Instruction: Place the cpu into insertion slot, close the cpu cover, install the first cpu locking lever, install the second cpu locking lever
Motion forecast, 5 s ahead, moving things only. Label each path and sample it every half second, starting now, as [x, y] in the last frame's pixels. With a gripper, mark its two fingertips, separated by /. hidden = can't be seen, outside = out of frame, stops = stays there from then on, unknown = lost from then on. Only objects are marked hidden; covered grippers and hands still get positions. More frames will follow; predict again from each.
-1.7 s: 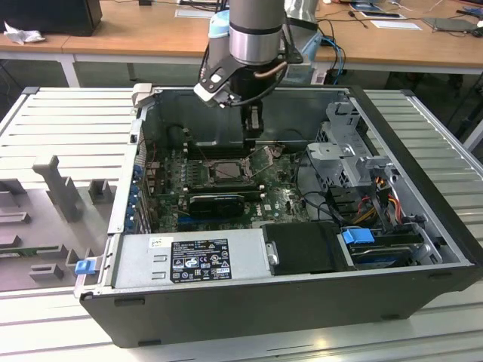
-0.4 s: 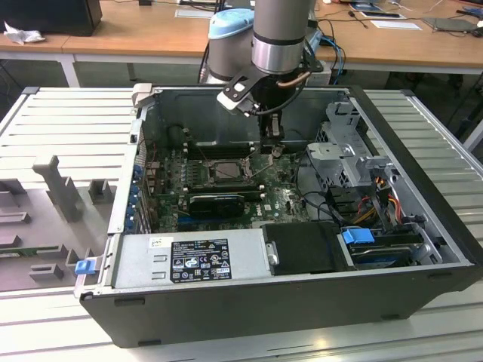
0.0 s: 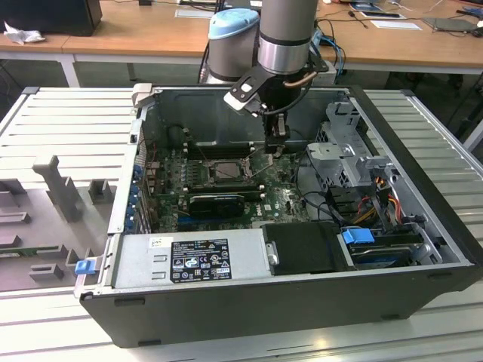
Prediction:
metal CPU cover: [259, 161] [259, 161] [259, 161] [258, 161] [253, 159] [248, 159] [243, 160] [240, 162] [236, 164] [233, 166] [229, 168]
gripper: [270, 154]/[270, 153] [278, 153]/[278, 153] [281, 154]/[281, 154] [276, 156]/[276, 156] [269, 156]/[269, 156] [259, 157]/[259, 156] [250, 157]/[250, 156] [244, 162]/[244, 161] [231, 164]/[231, 164] stops

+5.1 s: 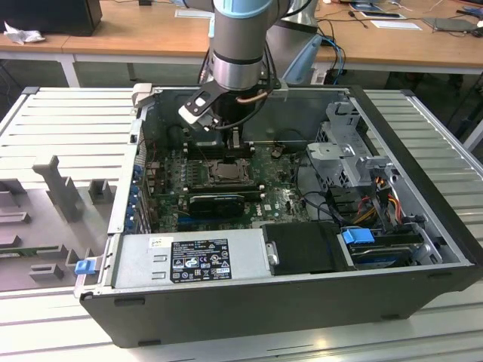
gripper: [229, 164]/[229, 164] [229, 158]/[229, 158] [229, 156]/[229, 156] [229, 153]/[229, 153] [229, 151]/[229, 151] [229, 149]/[229, 149] [229, 148]/[229, 148] stops

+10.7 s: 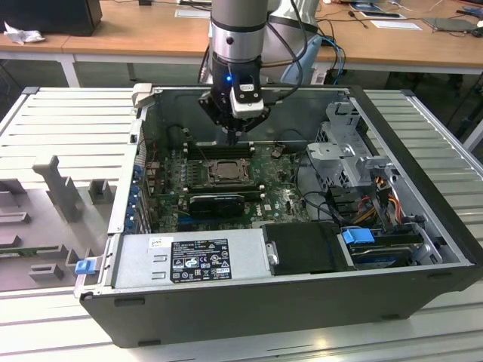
gripper: [233, 145]/[232, 145] [232, 145]/[232, 145] [232, 146]/[232, 146] [232, 146]/[231, 146] [231, 147]/[231, 147] [229, 147]/[228, 147] [212, 148]/[211, 148] [201, 148]/[201, 148] [192, 148]/[192, 148] [188, 148]/[187, 148] [187, 146]/[187, 146]

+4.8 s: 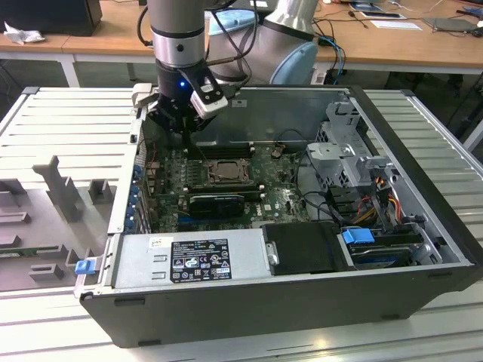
CPU locking lever: [198, 149] [204, 150] [210, 151] [216, 153] [222, 154] stops
gripper: [187, 147]/[187, 147] [187, 144]/[187, 144] [192, 143]/[192, 143] [201, 143]/[200, 143] [210, 143]/[210, 143] [215, 144]/[215, 144] [218, 146]/[217, 146] [222, 150]/[221, 150] [225, 150]/[225, 150] [228, 151]/[227, 151] [230, 152]/[230, 152]

